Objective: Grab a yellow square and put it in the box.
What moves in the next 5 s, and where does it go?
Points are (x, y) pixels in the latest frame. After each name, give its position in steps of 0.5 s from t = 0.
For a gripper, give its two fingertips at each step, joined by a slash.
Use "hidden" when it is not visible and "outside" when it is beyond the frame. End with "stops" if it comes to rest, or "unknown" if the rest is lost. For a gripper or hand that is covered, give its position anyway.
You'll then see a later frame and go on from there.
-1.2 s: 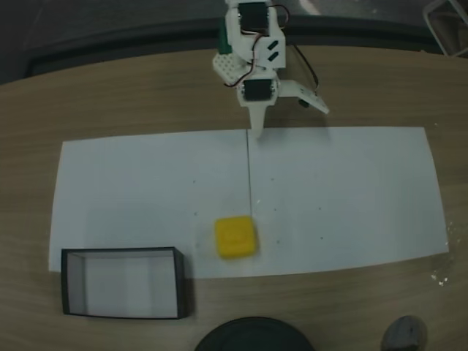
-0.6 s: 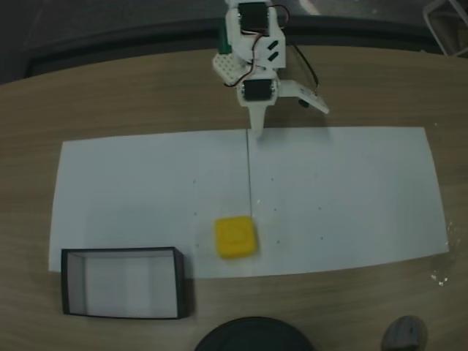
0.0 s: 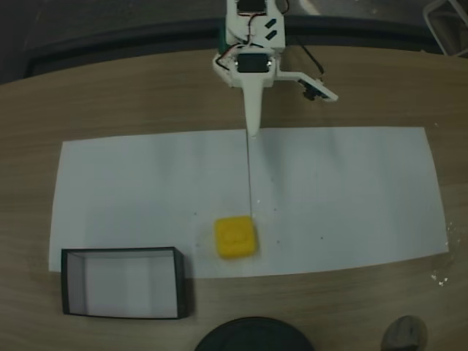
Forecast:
yellow square block: (235, 237) (235, 237) (235, 237) (235, 237) (227, 239) (187, 246) (104, 257) (121, 284) (134, 291) stops
white robot gripper: (253, 136)/(253, 132) (252, 179)/(252, 165) (251, 222)/(251, 197) (249, 251)/(249, 214) (236, 263)/(238, 220) (191, 266)/(199, 229) (103, 280)/(122, 250) (116, 299)/(131, 266) (122, 277)/(138, 248) (138, 230)/(150, 222) outside

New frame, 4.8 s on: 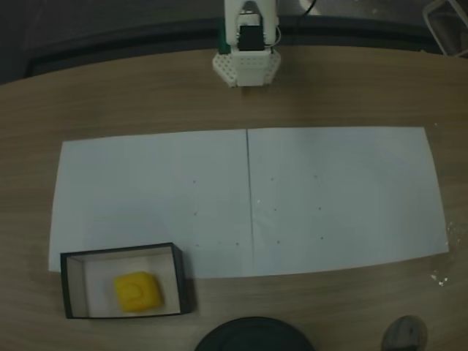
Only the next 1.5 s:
white robot gripper: outside outside (260, 109)/(260, 105) (259, 152)/(258, 147)

